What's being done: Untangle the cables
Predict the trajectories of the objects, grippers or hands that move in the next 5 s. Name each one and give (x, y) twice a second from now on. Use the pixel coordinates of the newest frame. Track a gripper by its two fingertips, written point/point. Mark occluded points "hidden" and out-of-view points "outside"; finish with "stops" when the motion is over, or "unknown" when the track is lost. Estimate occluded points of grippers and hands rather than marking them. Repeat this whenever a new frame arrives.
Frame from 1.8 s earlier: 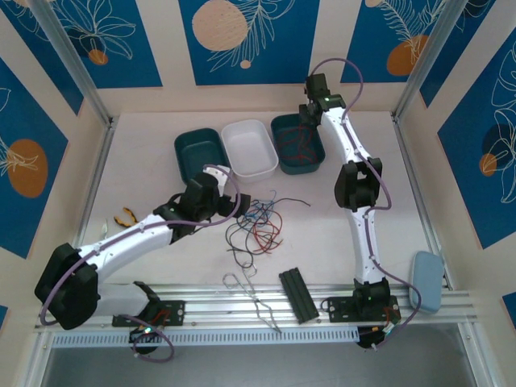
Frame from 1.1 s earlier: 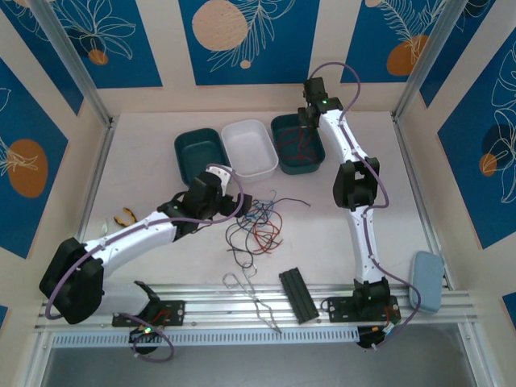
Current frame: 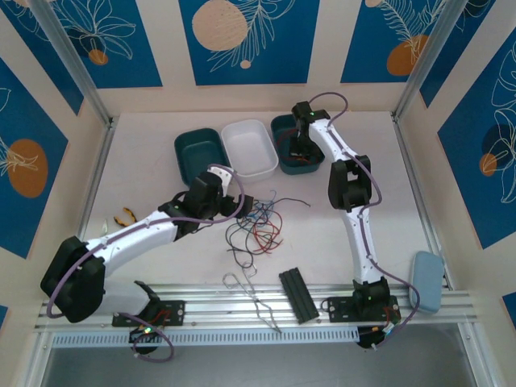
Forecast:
red cable: (265, 235) (265, 235) (265, 235) (265, 235) (265, 235) (265, 235) (265, 235) (265, 233) (265, 229) (266, 211) (274, 179)
red cable: (267, 230) (267, 230) (267, 230) (267, 230) (267, 230) (267, 230) (267, 230) (266, 229) (266, 228) (267, 220) (273, 215)
robot's left gripper: (223, 191)/(249, 199) (224, 191)/(250, 198) (224, 191)/(250, 198) (223, 190)/(249, 196) (218, 200)/(244, 202) (230, 210)/(254, 212) (233, 213)/(254, 214) (237, 214)/(254, 214) (240, 215)/(250, 214) (239, 215)/(247, 215) (238, 216)/(246, 216)
robot's right gripper: (301, 159)/(301, 159) (298, 153)/(299, 154) (296, 140)/(305, 140) (296, 136)/(308, 135) (286, 182)/(301, 182) (278, 224)/(288, 225) (272, 228)/(280, 229) (272, 226)/(276, 226) (272, 225)/(272, 225) (278, 200)/(278, 200) (284, 170)/(285, 170)

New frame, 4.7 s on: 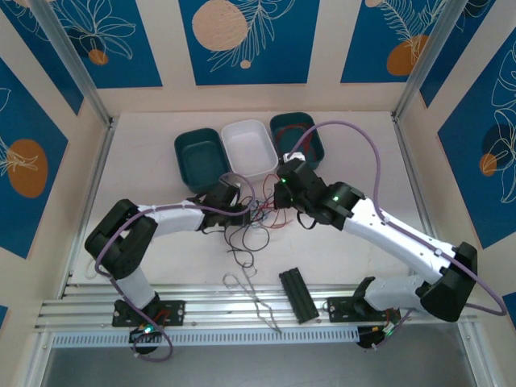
red cable: (271, 198) (276, 166) (279, 140) (288, 118) (303, 102) (309, 101) (305, 117) (299, 133) (296, 139) stops
robot's left gripper: (239, 216)/(246, 216) (238, 216)/(246, 216) (238, 216)/(246, 216) (233, 211)/(250, 211) (221, 202)/(247, 203) (211, 198)/(238, 201) (207, 197)/(234, 201) stops
robot's right gripper: (282, 187)/(282, 187) (286, 160)/(286, 160) (296, 129)/(297, 129) (313, 105)/(313, 105) (324, 87)/(325, 87) (329, 83)/(329, 83) (322, 99)/(322, 99) (316, 125)/(316, 125) (312, 140)/(312, 140) (307, 145)/(309, 145) (303, 133)/(315, 132)

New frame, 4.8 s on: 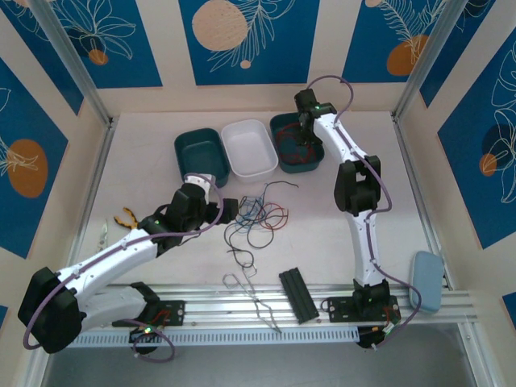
red cable: (274, 216) (274, 216) (274, 216) (274, 216) (274, 216) (274, 216) (274, 216) (274, 216) (273, 209) (271, 193) (274, 175)
robot's left gripper: (206, 200)/(233, 202) (205, 199)/(232, 201) (205, 196)/(232, 196) (220, 199)/(246, 200) (223, 204)/(249, 206) (224, 206)/(249, 208) (224, 207)/(249, 209) (224, 208)/(250, 209) (231, 212)/(256, 215) (238, 215)/(252, 217) (239, 217)/(247, 219)
robot's right gripper: (302, 142)/(313, 141) (301, 132)/(315, 131) (294, 177)/(309, 178) (292, 207)/(307, 210) (281, 213)/(292, 215) (278, 211)/(285, 212) (279, 211)/(286, 213) (280, 213)/(286, 214) (278, 209)/(278, 209) (279, 190)/(279, 190) (290, 173)/(290, 173)

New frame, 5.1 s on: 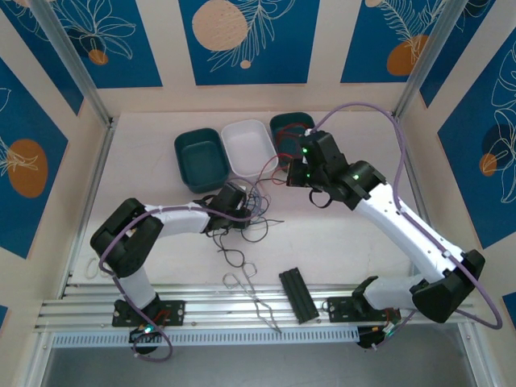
red cable: (275, 171) (310, 146) (304, 141) (299, 137) (297, 137) (297, 142) stops
robot's left gripper: (239, 217)/(247, 219) (239, 217)/(248, 219) (228, 208)/(252, 212) (214, 199)/(242, 202) (210, 200)/(238, 203) (208, 204)/(235, 208) (215, 216)/(232, 222) (216, 225)/(231, 230) (220, 229)/(230, 232) (221, 231)/(226, 232) (221, 229)/(226, 229)
robot's right gripper: (295, 169)/(295, 169) (326, 143)/(326, 143) (322, 123)/(322, 123) (310, 116)/(310, 116) (301, 133)/(305, 134) (301, 134)/(315, 138) (290, 155)/(318, 161) (283, 187)/(311, 194) (274, 200)/(303, 206) (269, 207)/(288, 210) (269, 196)/(278, 198)

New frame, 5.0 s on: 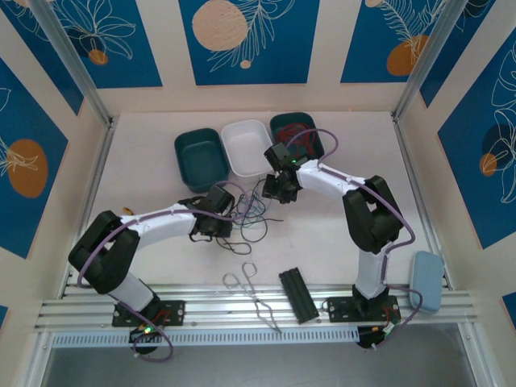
blue cable: (255, 206) (255, 206) (262, 201) (268, 200) (270, 199) (271, 197) (277, 185) (294, 179) (323, 173) (333, 163) (313, 157)
blue cable: (249, 215) (249, 215) (252, 214) (258, 214) (259, 215) (259, 215) (259, 217) (258, 219) (256, 224) (255, 229) (255, 230)
black cable: (246, 220) (246, 220) (248, 221) (252, 223) (252, 223) (252, 222) (252, 219) (253, 220) (253, 224) (255, 228) (255, 231)
robot's left gripper: (221, 229)/(225, 229) (223, 227)/(226, 227) (220, 228)/(224, 228) (218, 226)/(227, 225) (227, 203)/(242, 204) (253, 201)/(268, 208) (259, 205)/(260, 205) (256, 209)/(257, 209) (251, 217)/(251, 217) (245, 219)/(248, 220) (248, 193)/(262, 201)
robot's right gripper: (269, 196)/(279, 198) (272, 200)/(273, 201) (285, 186)/(285, 186) (283, 172)/(283, 172) (281, 166)/(281, 166) (279, 166)/(279, 166) (288, 160)/(288, 160) (314, 155)/(314, 155) (354, 147)/(354, 147) (356, 146)/(356, 146) (336, 139)/(337, 139)

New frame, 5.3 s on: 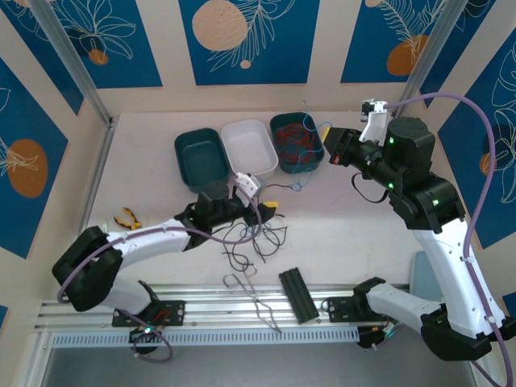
blue cable: (306, 152) (301, 150) (295, 148) (293, 146) (301, 149) (306, 150) (306, 150) (298, 151) stops
robot's left gripper: (266, 189)/(277, 203) (275, 179)/(288, 196) (276, 176)/(288, 192) (287, 181)/(288, 183) (273, 198)/(273, 198) (254, 208)/(254, 208) (249, 209)/(250, 210) (262, 210)/(262, 210) (268, 206)/(268, 206) (254, 193)/(269, 216) (256, 183)/(280, 195)
robot's right gripper: (327, 130)/(327, 130) (318, 127)/(318, 127) (315, 125)/(315, 125) (312, 126)/(312, 126) (334, 114)/(334, 114) (352, 111)/(352, 111) (360, 108)/(361, 108) (344, 117)/(344, 117) (332, 123)/(332, 123) (332, 124)/(332, 124) (318, 128)/(318, 128)

